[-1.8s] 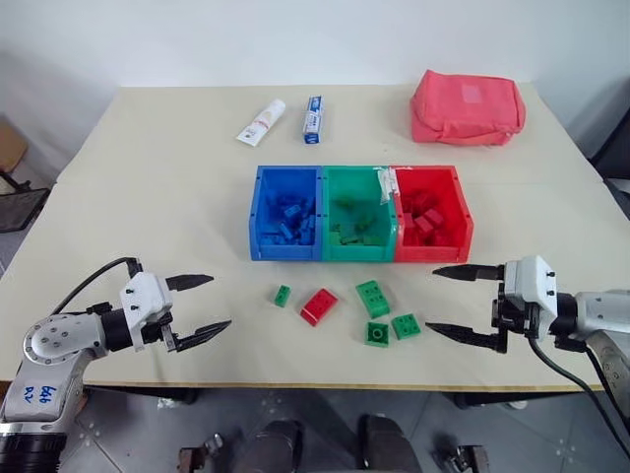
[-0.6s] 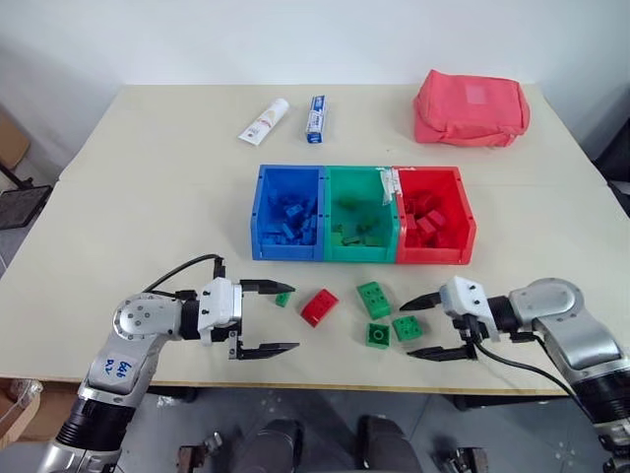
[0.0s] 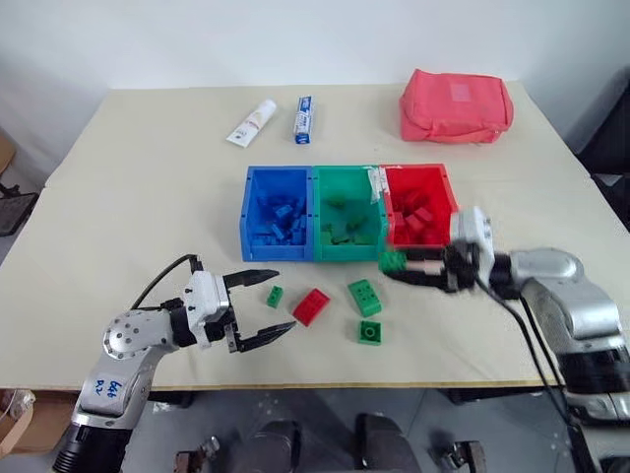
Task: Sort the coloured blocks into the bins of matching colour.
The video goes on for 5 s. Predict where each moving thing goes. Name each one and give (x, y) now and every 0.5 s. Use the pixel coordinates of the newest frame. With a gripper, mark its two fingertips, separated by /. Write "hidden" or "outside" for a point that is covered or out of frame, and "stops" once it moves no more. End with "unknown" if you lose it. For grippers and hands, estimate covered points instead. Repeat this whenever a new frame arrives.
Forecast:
green square block: (393, 261) (377, 244) (362, 227) (354, 217) (357, 217) (353, 217) (358, 212) stops
green square block: (369, 333) (368, 333) (367, 333) (368, 333) (369, 324) (358, 216) (346, 220) (338, 222) stops
large green rectangular block: (364, 298) (363, 298) (361, 298) (362, 298) (364, 297) (360, 298) (362, 298) (361, 297) (361, 297) (359, 257) (353, 228)
left gripper: (281, 273)/(297, 321) (281, 275)/(294, 325) (282, 278)/(291, 329) (282, 282)/(287, 336) (279, 286)/(284, 340) (246, 261)/(266, 307) (242, 255)/(262, 300) (252, 260)/(267, 306) (261, 267)/(271, 315) (262, 261)/(278, 307) (249, 256)/(271, 298)
right gripper: (387, 252)/(383, 272) (410, 263)/(403, 292) (433, 274)/(423, 311) (419, 294)/(410, 336) (362, 310)/(360, 348) (358, 207)/(346, 229) (390, 214)/(370, 248) (411, 249)/(392, 289) (385, 277)/(365, 308) (366, 248)/(347, 268) (368, 204)/(347, 223)

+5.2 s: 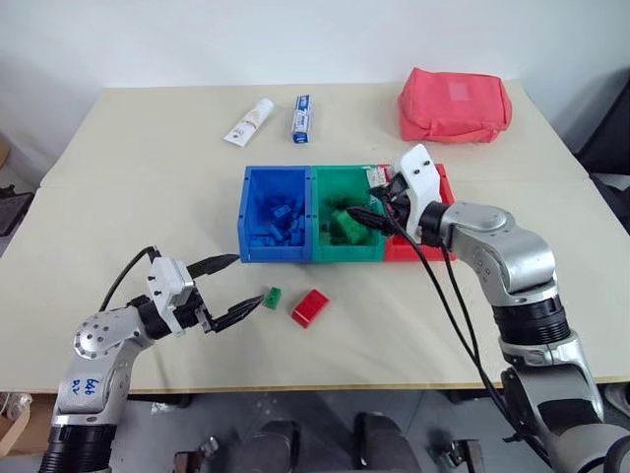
red rectangular block: (310, 307) (308, 307) (311, 307) (314, 307) (367, 251) (414, 197) (412, 211) (416, 214) (414, 214) (411, 214) (424, 216)
small green block: (273, 298) (272, 298) hidden hidden (282, 295) (279, 297) (274, 298) (276, 298) (274, 299) (272, 298) (333, 241)
left gripper: (240, 256)/(265, 296) (210, 264)/(228, 304) (306, 277)/(324, 322) (316, 290)/(328, 329) (361, 239)/(370, 270) (414, 179)/(430, 204) (376, 184)/(392, 228) (237, 266)/(248, 311) (247, 274)/(267, 312) (273, 287)/(288, 301) (328, 240)/(338, 252)
right gripper: (368, 190)/(345, 209) (409, 271)/(404, 324) (420, 299)/(417, 354) (425, 302)/(418, 358) (460, 282)/(434, 327) (508, 255)/(460, 284) (477, 260)/(435, 295) (389, 290)/(384, 348) (387, 290)/(385, 346) (395, 297)/(389, 352) (443, 275)/(418, 320)

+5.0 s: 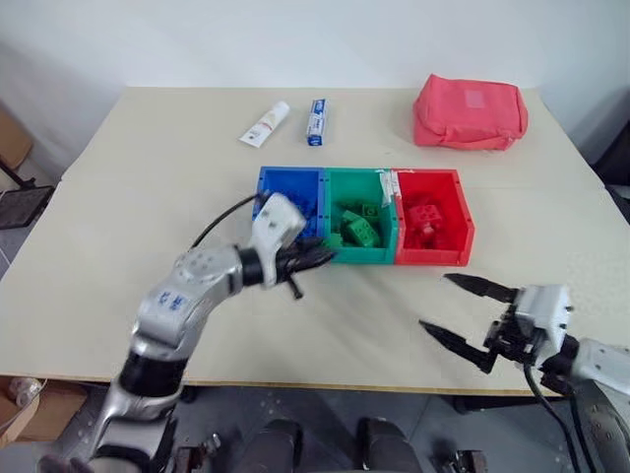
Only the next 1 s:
green square block: (370, 213) hidden (349, 214)
green square block: (350, 221) hidden (331, 220)
large green rectangular block: (362, 233) (353, 233) (343, 233)
red rectangular block: (424, 216) (411, 213) (402, 211)
small green block: (333, 241) (353, 207) (341, 206)
left gripper: (328, 240)/(338, 252) (358, 192)/(377, 209) (266, 236)/(275, 273)
right gripper: (443, 275)/(418, 320) (506, 266)/(458, 297) (427, 270)/(406, 318)

